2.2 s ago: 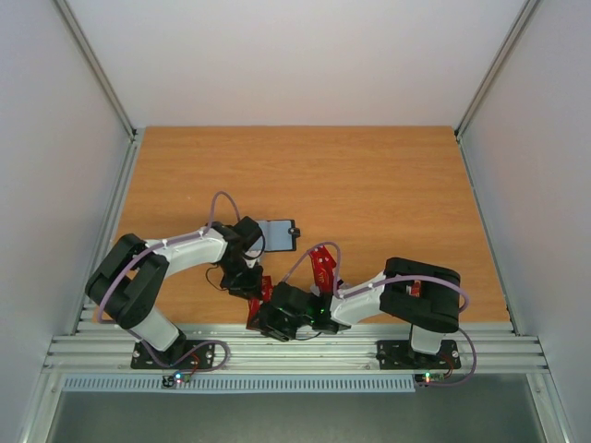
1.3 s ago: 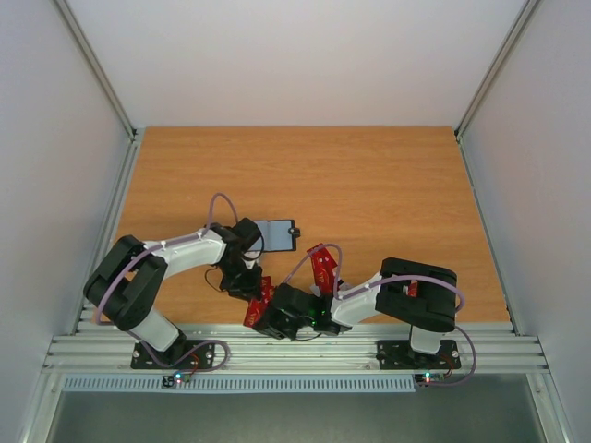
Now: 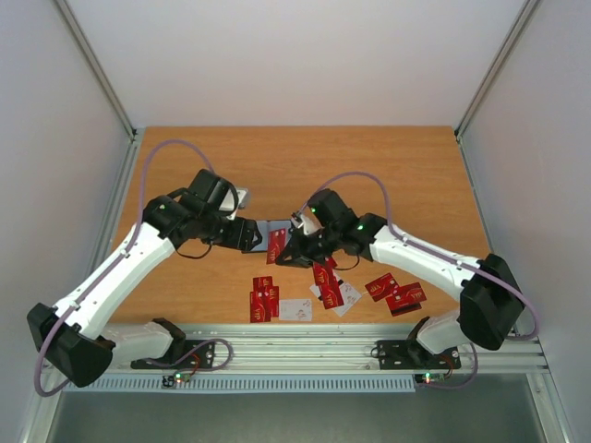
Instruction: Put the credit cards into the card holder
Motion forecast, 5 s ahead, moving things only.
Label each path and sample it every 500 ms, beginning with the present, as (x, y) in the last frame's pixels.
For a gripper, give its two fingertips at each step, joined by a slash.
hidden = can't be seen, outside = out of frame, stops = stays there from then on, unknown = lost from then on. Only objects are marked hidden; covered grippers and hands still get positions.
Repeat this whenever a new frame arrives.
red credit card: (276, 246) (297, 214) (291, 195) (285, 179) (283, 173) (283, 173) (275, 191) (266, 210) (263, 217) (262, 222) (262, 227)
robot's left gripper: (237, 235)/(261, 239) (249, 213)/(267, 211) (261, 187)/(270, 183) (268, 181)/(272, 177) (274, 170)/(274, 167) (276, 166)/(276, 165) (270, 184)/(271, 184) (259, 206)/(259, 206) (259, 210)/(259, 210) (258, 217)/(258, 217) (257, 222)/(258, 222)
robot's right gripper: (277, 262)/(278, 262) (299, 229)/(299, 229) (292, 206)/(292, 206) (288, 197)/(288, 197) (286, 192)/(286, 192) (286, 185)/(286, 190) (297, 195)/(304, 202) (306, 216)/(317, 223) (303, 213)/(314, 221) (288, 220)/(298, 228) (284, 221)/(293, 229)

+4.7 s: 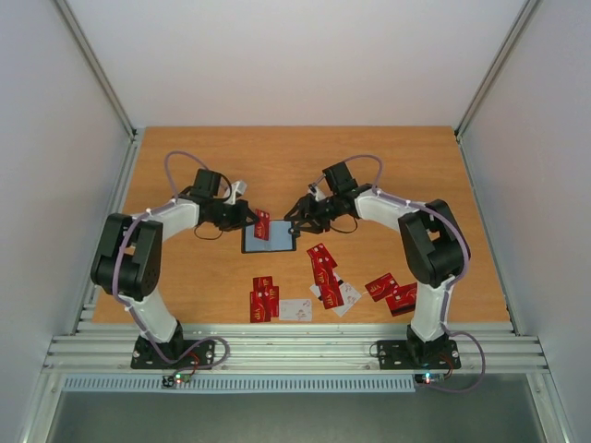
robot's left gripper: (257, 220)/(258, 220) (258, 224)/(258, 223) (259, 223)/(259, 223) (260, 223)/(260, 223) (259, 222)/(260, 222) (259, 219)/(260, 219) (259, 219)/(259, 218) (261, 221)/(262, 221) (263, 225)/(263, 225) (264, 227)/(264, 227) (267, 228)/(267, 227)

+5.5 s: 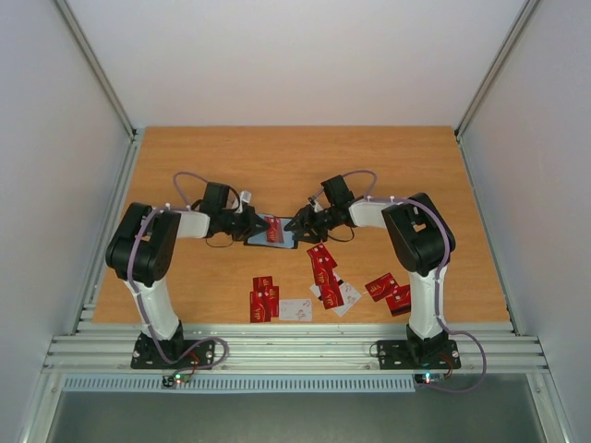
black card holder with clear sleeves: (272, 232) (272, 234) (272, 234) (272, 234) (272, 234) (268, 236) (263, 237) stops
robot's left gripper: (269, 227)/(270, 227) (269, 230)/(270, 229) (274, 230)/(274, 230) (277, 230)/(278, 229) (276, 235)/(281, 231) (268, 237)/(279, 231) (260, 238)/(283, 231) (255, 240)/(277, 234) stops

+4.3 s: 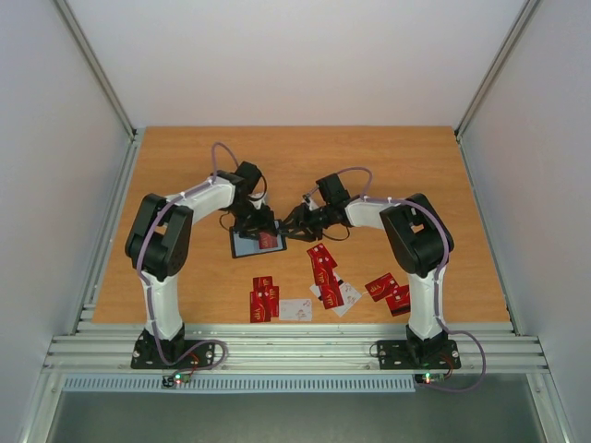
robot's left gripper: (260, 238)/(276, 235) (255, 237)/(272, 234) (262, 238)/(278, 235) (264, 238)/(280, 234) (257, 235)/(270, 232) (260, 240)/(264, 240) (262, 245)/(263, 244) stops
robot's right gripper: (279, 228)/(288, 236) (279, 228)/(287, 236) (279, 229)/(287, 237) (279, 229)/(288, 237) (280, 224)/(289, 231) (271, 229)/(280, 236) (273, 233)/(283, 239) (274, 237)/(285, 243) stops

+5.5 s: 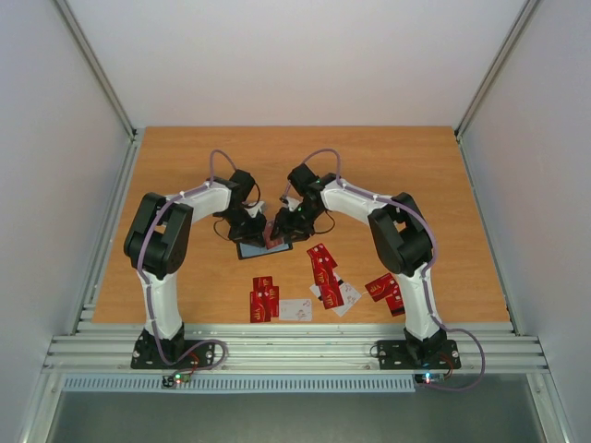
red credit card: (272, 235) (271, 235) (270, 235) (266, 237) (254, 240) (253, 240) (255, 241) hidden hidden hidden hidden
robot's left gripper: (263, 246)/(264, 246) (263, 246)/(264, 246) (258, 235)/(259, 235) (237, 239)/(239, 238) (216, 241)/(219, 241) (194, 232)/(226, 227) (223, 235)/(250, 229) (267, 259)/(286, 262) (249, 276)/(269, 280) (251, 283)/(271, 286) (253, 290)/(272, 292)
robot's right gripper: (271, 239)/(284, 242) (266, 237)/(279, 240) (263, 237)/(276, 239) (255, 235)/(268, 237) (214, 241)/(227, 242) (223, 207)/(236, 206) (314, 222)/(329, 225) (333, 266)/(349, 272) (316, 276)/(332, 282) (311, 273)/(327, 278) (311, 273)/(327, 278)

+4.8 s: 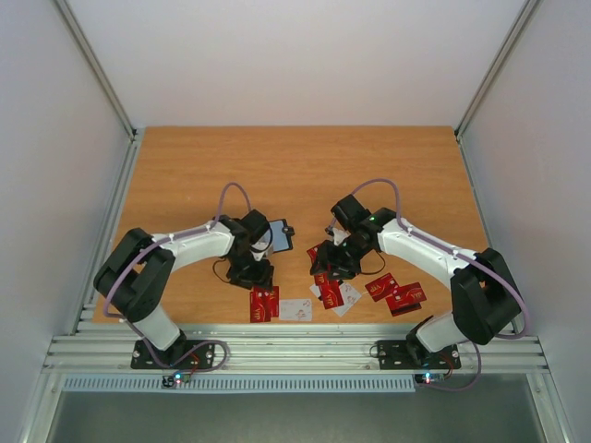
robot's left gripper: (252, 288)/(271, 290) (253, 293)/(272, 296) (253, 296)/(272, 299) (255, 283)/(272, 284) (245, 289)/(263, 290) (250, 291)/(269, 292) (254, 294)/(272, 296) (248, 297)/(270, 299) (247, 295)/(260, 296) (250, 303)/(256, 303) (249, 309)/(254, 309)
robot's right gripper: (311, 273)/(327, 278) (312, 273)/(327, 277) (312, 275)/(328, 280) (299, 285)/(313, 291) (293, 313)/(308, 318) (290, 313)/(305, 318) (284, 313)/(299, 319) (284, 319)/(300, 323) (270, 332)/(287, 334) (261, 330)/(277, 334) (258, 330)/(274, 333)

